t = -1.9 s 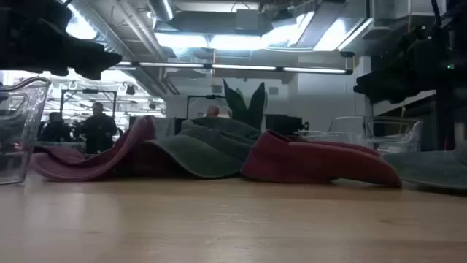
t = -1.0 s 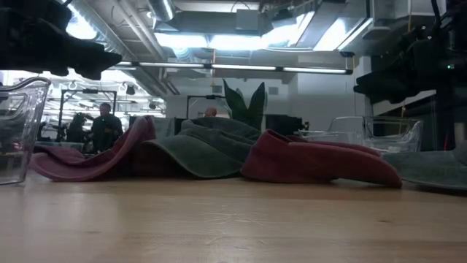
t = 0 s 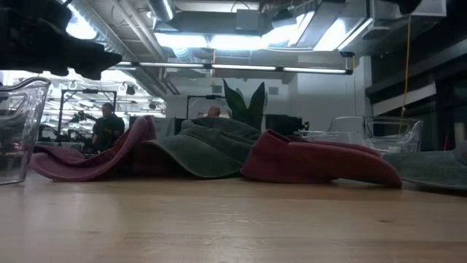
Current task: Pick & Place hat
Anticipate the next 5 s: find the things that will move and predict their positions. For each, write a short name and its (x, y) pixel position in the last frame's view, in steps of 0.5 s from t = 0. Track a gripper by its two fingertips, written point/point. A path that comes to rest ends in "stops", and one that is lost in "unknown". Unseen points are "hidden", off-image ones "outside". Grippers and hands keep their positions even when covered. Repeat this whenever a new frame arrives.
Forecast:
red baseball cap: (315, 159) (315, 159) (315, 159) (315, 159) (315, 159) (315, 159) (315, 160) (317, 160) (320, 158) (320, 135) (319, 102)
green baseball cap: (209, 148) (209, 148) (209, 148) (209, 148) (209, 148) (209, 148) (209, 148) (209, 148) (209, 147) (209, 136) (208, 124)
robot's right gripper: outside/(348, 1) outside (310, 14)/(303, 36) outside/(273, 33) (258, 20)/(251, 49) (269, 101)/(274, 101) (273, 144)/(277, 140) (278, 150)/(280, 149) (275, 142)/(276, 141) (277, 98)/(277, 98) (283, 58)/(283, 59)

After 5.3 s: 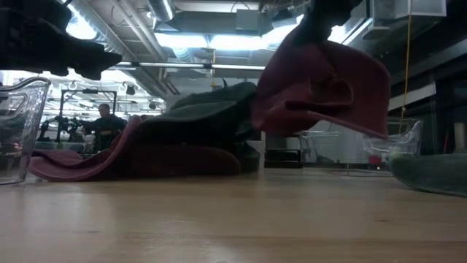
red baseball cap: (321, 86) (319, 62) (320, 58) (325, 84) (330, 110) (330, 119) (330, 119) (329, 111) (329, 100) (326, 99) (326, 111)
green baseball cap: (207, 123) (210, 140) (212, 150) stops
robot's right gripper: (286, 45)/(285, 47) (293, 22)/(292, 22) (308, 25)/(308, 25) (317, 57)/(316, 57) (309, 80)/(307, 79) (308, 87)/(307, 84) (308, 86)/(306, 84) (305, 55)/(305, 54) (316, 47)/(316, 47) (310, 69)/(310, 68) (311, 76)/(311, 76)

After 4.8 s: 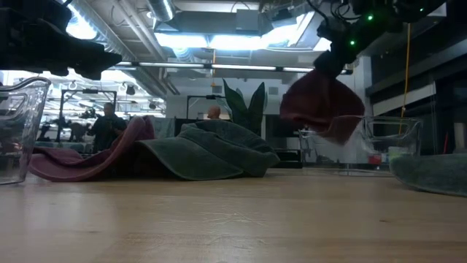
red baseball cap: (323, 106) (331, 120) (341, 123) (350, 127) (350, 130) (344, 136) stops
robot's right gripper: (307, 67)/(308, 66) (313, 82)/(313, 82) (322, 88)/(322, 89) (328, 86)/(328, 87) (332, 84)/(331, 90) (328, 74)/(326, 85) (316, 50)/(310, 60) (322, 46)/(311, 56) (367, 63)/(348, 79) (425, 101)/(413, 119) outside

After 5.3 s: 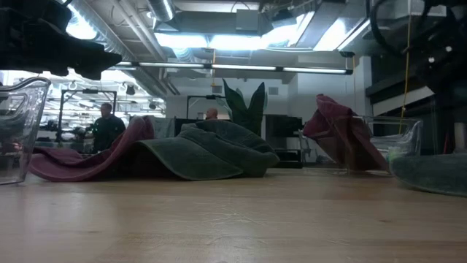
green baseball cap with buckle: (457, 172) (455, 172) (449, 173) (421, 173) (377, 169) (286, 155) (173, 145) (128, 154) (139, 164) (137, 160) (136, 159)
green baseball cap: (212, 150) (212, 150) (212, 150) (212, 150) (211, 150) (209, 150) hidden (200, 150) hidden hidden hidden
faded maroon baseball cap: (121, 156) (121, 156) (121, 156) (121, 156) (121, 156) (116, 156) (108, 156) hidden hidden hidden hidden
robot's right gripper: outside outside outside (444, 190)/(444, 190) (333, 159)/(333, 160) (266, 140)/(266, 141) (198, 125)/(199, 126) (177, 126)/(177, 128) (172, 122)/(179, 137) (169, 31)/(173, 64) outside/(199, 17)

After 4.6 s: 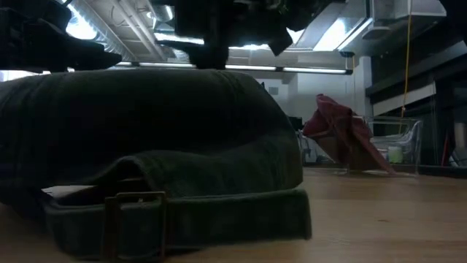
green baseball cap with buckle: (136, 159) (136, 159) (136, 159) (136, 159) (136, 159) (152, 158) (181, 155) (222, 141) (267, 123) (275, 146) (263, 152)
robot's right gripper: (171, 14)/(171, 46) outside/(202, 12) (230, 104)/(209, 99) (215, 120)/(194, 109) (198, 122)/(179, 109) (188, 136)/(175, 127) (200, 149)/(199, 148) (234, 154)/(234, 154) (296, 127)/(297, 128) (321, 131)/(325, 133) (291, 108)/(289, 121)

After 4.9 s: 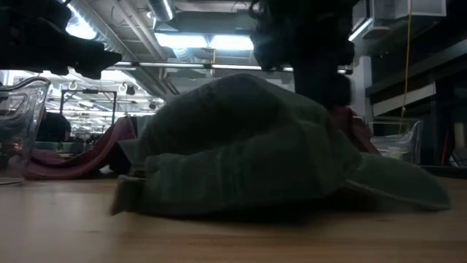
green baseball cap with buckle: (264, 152) (258, 152) (258, 152) (258, 153) (259, 155) (265, 162) (271, 169) (258, 67) (263, 27) (259, 5) (244, 11)
robot's right gripper: (296, 117)/(301, 128) (284, 105)/(268, 112) (261, 80)/(242, 83) (275, 117)/(253, 119) (276, 157)/(249, 150) (275, 181)/(254, 174) (265, 175)/(263, 174) (269, 50)/(269, 51) outside outside outside

